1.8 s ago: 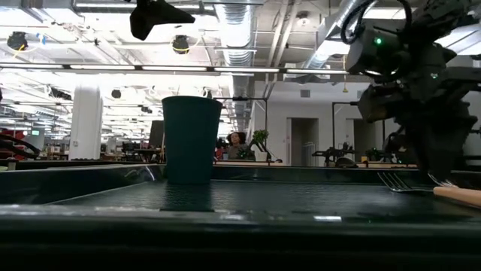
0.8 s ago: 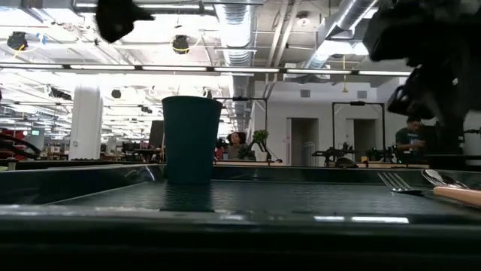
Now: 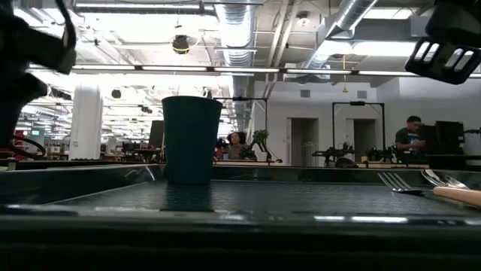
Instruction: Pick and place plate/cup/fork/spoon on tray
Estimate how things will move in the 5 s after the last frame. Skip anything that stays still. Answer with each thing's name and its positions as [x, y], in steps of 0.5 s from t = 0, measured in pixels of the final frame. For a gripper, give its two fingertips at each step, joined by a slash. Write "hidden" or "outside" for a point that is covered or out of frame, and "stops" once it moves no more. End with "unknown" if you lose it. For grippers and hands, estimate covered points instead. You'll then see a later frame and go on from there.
lime green plate: hidden [2, 169] [5, 168] [9, 168] [10, 168] [6, 169] [6, 169] [7, 169] [10, 155] [19, 150] [41, 140]
robot's left gripper: [1, 146]/outside outside outside outside outside outside outside outside outside outside outside
robot's right gripper: outside outside/[477, 29] outside/[456, 36] [470, 2]/[443, 43] [457, 8]/[433, 46] [449, 12]/[426, 48] [464, 4]/[437, 42] outside/[446, 39] outside/[443, 39] [453, 7]/[431, 43] [441, 12]/[421, 45]

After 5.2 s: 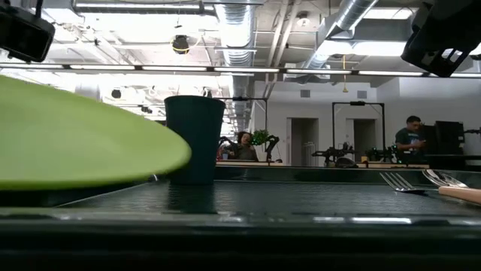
lime green plate: [49, 137] [70, 141] [120, 102] [179, 74] [225, 101] [259, 145] [268, 178] [251, 180] [243, 182] [242, 184] [242, 186]
robot's left gripper: outside outside [41, 67]/[41, 67] [66, 75]/[66, 74] [93, 104]/[93, 104] [117, 129]/[117, 128] [118, 145]/[118, 145] [108, 149]/[108, 149] [105, 157]/[113, 146] [108, 162]/[125, 138] [99, 151]/[120, 122]
robot's right gripper: [439, 12]/[420, 46] [439, 12]/[420, 45] [439, 12]/[420, 45] [433, 14]/[415, 46] [432, 13]/[414, 46] [458, 1]/[434, 37] outside/[433, 37] [456, 0]/[433, 37] [456, 0]/[432, 37] [456, 0]/[432, 37] [447, 3]/[426, 38]

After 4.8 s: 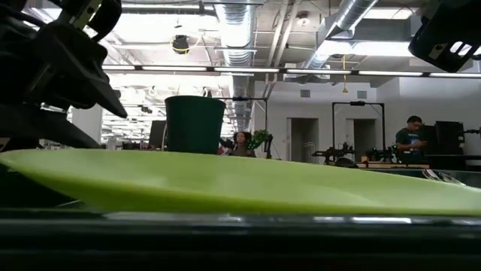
lime green plate: [240, 184] [244, 189] [244, 190] [244, 190] [247, 190] [259, 190] stops
dark teal cup: [194, 139] [194, 139] [194, 139] [194, 139] [194, 139] [194, 139] [194, 139] [194, 139] [195, 139] [199, 139] [204, 139]
robot's left gripper: [102, 149]/[121, 120] [95, 152]/[115, 121] [106, 89]/[118, 57] [101, 115]/[113, 89] [104, 117]/[117, 92] [105, 120]/[118, 96] [128, 122]/[138, 102] [144, 133]/[148, 129] [153, 153]/[153, 153] [173, 140]/[173, 140] [179, 138]/[179, 138]
robot's right gripper: [453, 1]/[430, 37] [447, 3]/[425, 38] [439, 43]/[417, 77] [374, 137]/[368, 156] [333, 154]/[333, 166] [304, 146]/[306, 156] [310, 87]/[308, 106] [324, 39]/[318, 65] [323, 48]/[318, 74] stops

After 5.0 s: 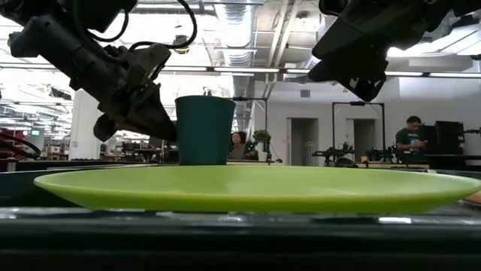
robot's left gripper: [179, 138]/[179, 138] [174, 52]/[174, 52] outside [113, 9]/[113, 9] [121, 53]/[121, 53] stops
robot's right gripper: [322, 48]/[317, 74] outside outside outside/[389, 8] [396, 22]/[385, 36] [393, 54]/[383, 65] [393, 58]/[383, 68] stops

